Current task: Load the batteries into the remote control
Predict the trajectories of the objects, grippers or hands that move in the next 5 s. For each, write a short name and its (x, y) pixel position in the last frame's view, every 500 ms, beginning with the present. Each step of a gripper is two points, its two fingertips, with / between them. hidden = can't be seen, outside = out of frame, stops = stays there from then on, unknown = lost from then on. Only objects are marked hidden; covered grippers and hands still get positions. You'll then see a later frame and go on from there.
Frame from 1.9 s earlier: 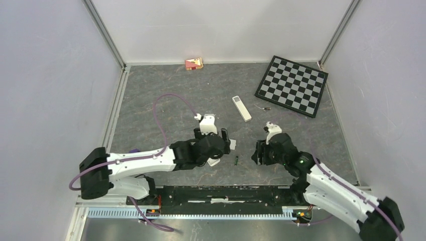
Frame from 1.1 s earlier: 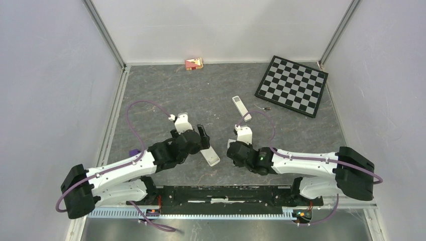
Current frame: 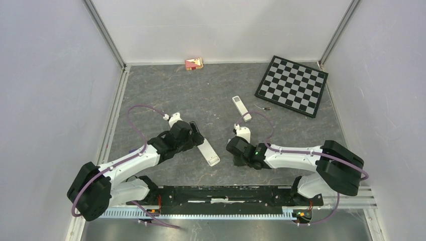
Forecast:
robot's left gripper: (187, 144)/(202, 138) (188, 142)/(203, 136) (194, 134)/(209, 130) (195, 143)/(206, 140) (182, 147)/(196, 140) (188, 158)/(203, 149) (189, 155)/(204, 146) (186, 149)/(200, 139) (172, 140)/(185, 128) (173, 142)/(185, 130) (181, 147)/(193, 137)
robot's right gripper: (235, 159)/(237, 159) (239, 156)/(239, 156) (242, 150)/(242, 150) (241, 151)/(241, 151) (240, 150)/(240, 150) (247, 146)/(255, 145) (261, 172)/(263, 171) (245, 169)/(252, 165) (215, 170)/(226, 155) (210, 166)/(220, 153) (212, 160)/(218, 152)

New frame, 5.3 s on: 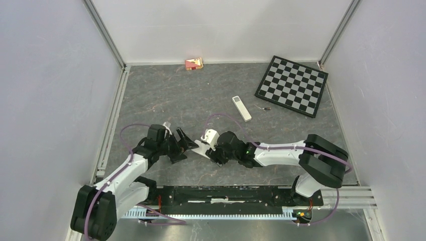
white remote with open battery compartment: (206, 151) (204, 149) (203, 146) (203, 135) (202, 131) (201, 130) (200, 129) (201, 130) (203, 133) (210, 135) (216, 127)
robot's left gripper: (187, 156)/(197, 146) (196, 150)/(203, 143) (200, 145)/(201, 144) (199, 131)/(199, 131) (198, 127)/(199, 126) (196, 125)/(197, 125) (196, 126)/(197, 126) (196, 127)/(197, 127) (200, 132)/(201, 131) (207, 133)/(208, 133) (214, 124)/(214, 124)
robot's right gripper: (212, 158)/(217, 149) (208, 158)/(212, 149) (209, 157)/(212, 147) (223, 135)/(236, 127) (247, 150)/(260, 152) (253, 159)/(261, 162) (253, 159)/(257, 161) (254, 161)/(255, 162) (255, 155)/(255, 155) (251, 133)/(251, 134) (239, 117)/(239, 117)

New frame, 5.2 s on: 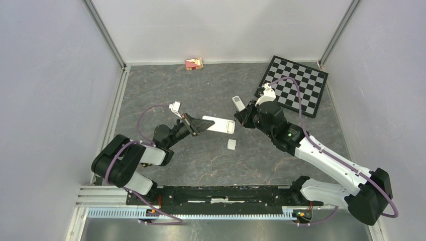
white remote with open battery compartment: (218, 125) (216, 118) (215, 116) (213, 114) (213, 114) (212, 114) (210, 112) (211, 115) (212, 118) stops
small green and black battery: hidden (230, 117) (227, 116) (226, 115) (225, 114) (224, 113) (223, 112) (223, 115) (224, 118) stops
robot's left gripper: (214, 121)/(214, 121) (212, 115)/(212, 115) (210, 113)/(210, 113) (210, 112)/(210, 112) (209, 112)/(209, 111) (208, 112)/(207, 111) (206, 110)/(205, 110) (207, 113)/(206, 113) (208, 116)/(207, 115) stops
robot's right gripper: (237, 114)/(237, 114) (231, 113)/(231, 113) (227, 114)/(228, 114) (228, 110)/(228, 110) (225, 110)/(226, 110) (222, 112)/(227, 111) (224, 109)/(231, 108) (222, 111)/(239, 106) (223, 104)/(225, 103) (223, 115)/(225, 113) (224, 117)/(227, 116)

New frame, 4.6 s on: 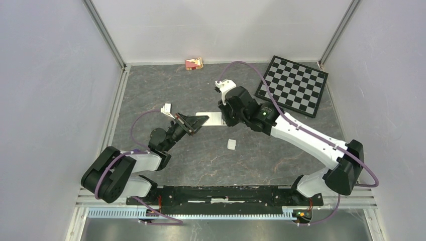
white remote with open battery compartment: (212, 118) (212, 119) (211, 122) (210, 127) (216, 134) (209, 131) (195, 126) (186, 124) (184, 123) (187, 127) (201, 123)
small green and black battery: (224, 118) (224, 119) (222, 124) (218, 130) hidden (224, 146) (223, 146) (218, 142) hidden hidden hidden
robot's left gripper: (208, 117)/(208, 116) (209, 118)/(209, 117) (209, 118)/(209, 118) (208, 126)/(210, 126) (216, 131)/(218, 132) (208, 129)/(211, 129) (192, 122)/(195, 122) (182, 120)/(185, 119) (180, 120)/(183, 119) (185, 126)/(188, 125) (194, 124)/(196, 123)
robot's right gripper: (224, 117)/(226, 115) (223, 117)/(226, 116) (224, 121)/(227, 120) (228, 139)/(233, 137) (227, 137)/(234, 137) (226, 146)/(230, 146) (218, 149)/(225, 150) (218, 138)/(225, 138) (222, 141)/(223, 141) (227, 140)/(227, 140) (229, 125)/(229, 125)

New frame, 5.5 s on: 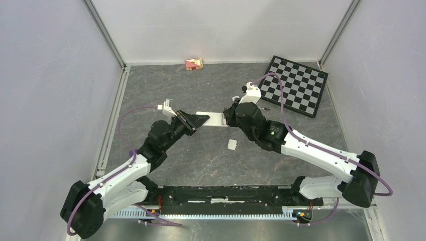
white remote with open battery compartment: (213, 119) (212, 115) (213, 114) (213, 114) (213, 114) (212, 111) (208, 106) (203, 103) stops
small green and black battery: (225, 120) (225, 115) (226, 113) hidden hidden hidden (222, 105) hidden (215, 99) stops
robot's left gripper: (207, 117)/(208, 116) (209, 113)/(209, 112) (210, 112)/(209, 111) (210, 112)/(209, 111) (209, 112)/(209, 111) (207, 109)/(207, 108) (200, 102)/(198, 101) (197, 102)/(196, 101) stops
robot's right gripper: (226, 111)/(226, 111) (226, 108)/(226, 108) (226, 109)/(227, 109) (223, 110)/(228, 110) (222, 107)/(230, 107) (218, 104)/(235, 104) (221, 101)/(234, 106) (210, 94)/(220, 102) (210, 88)/(217, 96) (208, 88)/(212, 93) (208, 89)/(210, 92)

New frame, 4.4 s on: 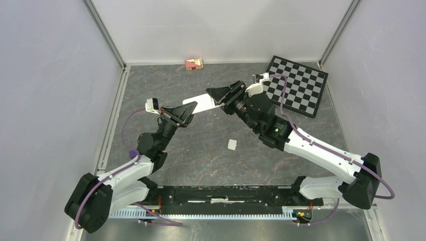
white remote with open battery compartment: (202, 103) (200, 102) (201, 102) (201, 102) (201, 102) (202, 104) (204, 109) (209, 124) (211, 131) stops
small green and black battery: (215, 99) (214, 99) (214, 99) (214, 99) (214, 98) (215, 101) (217, 106) (220, 125) (222, 134) stops
robot's left gripper: (198, 102)/(196, 101) (196, 101)/(195, 101) (196, 101)/(195, 101) (196, 101)/(195, 101) (196, 101)/(195, 101) (196, 101)/(195, 100) (198, 104)/(197, 104) (204, 123)/(204, 123) (206, 128)/(207, 129) stops
robot's right gripper: (208, 88)/(212, 93) (208, 89)/(210, 92) (207, 89)/(210, 93) (213, 87)/(218, 92) (213, 91)/(216, 92) (211, 93)/(212, 93) (219, 92)/(229, 93) (258, 101)/(269, 102) (265, 105)/(273, 107) stops

